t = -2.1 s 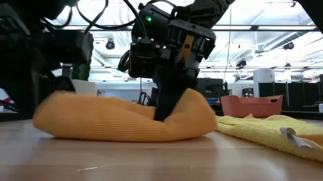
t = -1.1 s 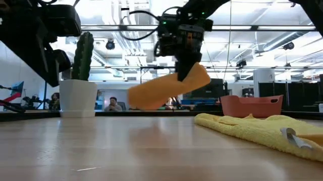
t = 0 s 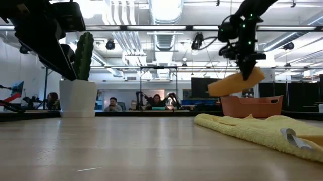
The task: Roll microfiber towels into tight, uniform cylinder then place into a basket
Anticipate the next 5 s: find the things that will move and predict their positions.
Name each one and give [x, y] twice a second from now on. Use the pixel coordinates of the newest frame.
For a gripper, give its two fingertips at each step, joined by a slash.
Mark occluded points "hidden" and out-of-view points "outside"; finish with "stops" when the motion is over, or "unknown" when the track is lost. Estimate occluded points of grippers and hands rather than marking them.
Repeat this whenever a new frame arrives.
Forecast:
rolled orange towel: [236, 83] [246, 92] [242, 96] [213, 95] [197, 90] [197, 91] [200, 95] [199, 95] [198, 96] [196, 96] [190, 96]
salmon plastic basket: [252, 106] [252, 106] [246, 106] [219, 106] [202, 106] [199, 106] [199, 106] [198, 106] [197, 106] [195, 106] [189, 106]
robot's left gripper: [74, 78]/[69, 70] [73, 73]/[68, 63] [68, 71]/[63, 61] [66, 73]/[60, 64] [66, 73]/[60, 64] [67, 69]/[62, 59] [91, 44]/[88, 27] [148, 25]/[150, 12] [194, 62]/[198, 51] [190, 72]/[191, 63] [198, 80]/[200, 73]
robot's right gripper: [244, 81]/[244, 81] [256, 95]/[255, 95] [249, 101]/[249, 101] [212, 101]/[212, 101] [203, 82]/[203, 83] [200, 67]/[199, 68] [207, 106]/[206, 107] [203, 94]/[202, 95] [205, 101]/[204, 101] [203, 99]/[203, 99] [196, 95]/[196, 96]

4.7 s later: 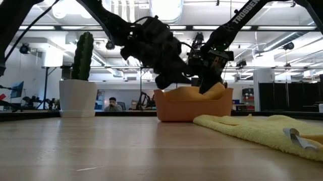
rolled orange towel: [194, 96] [187, 97] [187, 98] [183, 102] [183, 103] [183, 103] [183, 103] [184, 103] [188, 103] [190, 103] [191, 104]
salmon plastic basket: [193, 106] [186, 106] [184, 106] [184, 106] [184, 106] [184, 106] [184, 106] [185, 106] [190, 106] [191, 106] [192, 106]
robot's left gripper: [190, 80]/[191, 72] [199, 84]/[201, 76] [200, 85]/[202, 78] [199, 86]/[201, 80] [180, 76]/[181, 71] [159, 81]/[157, 77] [157, 80]/[156, 75] [157, 79]/[155, 74] [174, 63]/[172, 58] [183, 87]/[181, 84] [187, 93]/[187, 92]
robot's right gripper: [200, 96]/[199, 96] [194, 96]/[193, 97] [190, 89]/[191, 95] [197, 88]/[199, 95] [200, 63]/[202, 72] [201, 75]/[198, 81] [199, 97]/[199, 102] [202, 98]/[202, 98] [210, 100]/[210, 100] [211, 98]/[211, 98] [218, 101]/[218, 101]

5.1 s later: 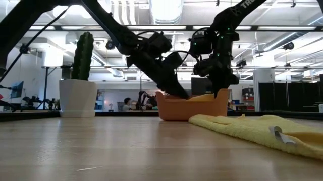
rolled orange towel: [192, 104] [186, 106] [185, 106] [183, 107] [182, 106] [180, 106] [180, 106] [179, 103] [176, 104] [173, 105] [172, 106]
salmon plastic basket: [193, 106] [188, 106] [187, 106] [186, 106] [185, 106] [183, 106] [183, 106] [181, 102] [178, 102] [175, 105] [174, 106]
robot's left gripper: [187, 96]/[187, 95] [184, 104]/[185, 104] [187, 96]/[187, 96] [178, 103]/[178, 104] [177, 102]/[177, 102] [176, 97]/[177, 97] [163, 86]/[163, 86] [165, 87]/[164, 86] [160, 105]/[160, 105] [159, 105]/[159, 105] [157, 93]/[157, 93]
robot's right gripper: [218, 101]/[218, 101] [214, 84]/[216, 87] [201, 87]/[202, 88] [202, 110]/[203, 112] [199, 94]/[200, 94] [195, 74]/[195, 75] [188, 82]/[189, 83] [189, 108]/[190, 109] [202, 112]/[204, 112] [198, 98]/[199, 98] [186, 79]/[187, 80]

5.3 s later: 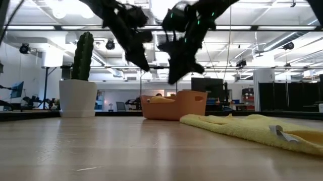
rolled orange towel: [172, 106] [187, 106] [202, 107] [207, 107] [214, 107] [233, 107] [246, 107] stops
salmon plastic basket: [174, 106] [189, 106] [204, 107] [209, 107] [215, 107] [234, 107] [246, 107] stops
robot's left gripper: [148, 70]/[149, 70] [129, 61]/[129, 60] [124, 65]/[124, 64] [124, 65]/[125, 64] [123, 65]/[124, 64] [123, 65]/[124, 64] [123, 65]/[124, 64] [130, 61]/[131, 59] [147, 55]/[148, 53] [143, 52]/[145, 49] [137, 57]/[138, 54]
robot's right gripper: [169, 84]/[170, 85] [196, 108]/[197, 108] [206, 96]/[206, 95] [165, 76]/[167, 76] [175, 106]/[176, 107] [204, 104]/[205, 104] [214, 91]/[216, 90] [217, 75]/[220, 76] [219, 69]/[226, 76] [219, 79]/[215, 83] [215, 108]/[209, 112]

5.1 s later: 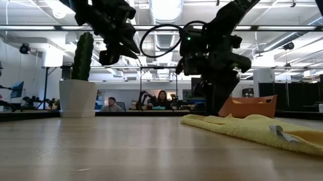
robot's right gripper: [215, 112]/[209, 115] [207, 113]/[202, 116] [209, 117]/[205, 119] [203, 116]/[200, 118] [212, 122]/[208, 124] [206, 120]/[206, 120] [198, 75]/[198, 75] [204, 76]/[203, 77] [208, 111]/[200, 115] [205, 120]/[197, 122] [208, 122]/[205, 123]

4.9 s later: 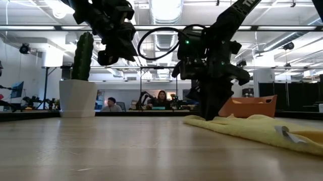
yellow microfiber towel: [260, 131] [262, 129] [234, 116] [224, 117] [227, 128] [227, 128] [227, 128] [234, 128] [226, 124] [196, 112] [181, 101]
robot's left gripper: [134, 60]/[136, 56] [133, 65]/[134, 63] [142, 62]/[143, 58] [156, 41]/[157, 37] [153, 46]/[154, 42] [145, 47]/[145, 43] [145, 49]/[145, 45] [145, 49]/[145, 45] [144, 54]/[145, 50] [143, 57]/[143, 53] [145, 60]/[148, 46]
robot's right gripper: [208, 122]/[204, 124] [210, 113]/[209, 114] [198, 64]/[197, 65] [205, 53]/[205, 53] [200, 86]/[198, 89] [186, 107]/[183, 109] [189, 126]/[186, 126] [191, 132]/[187, 131] [190, 122]/[190, 122] [176, 65]/[176, 65] [178, 45]/[178, 45]

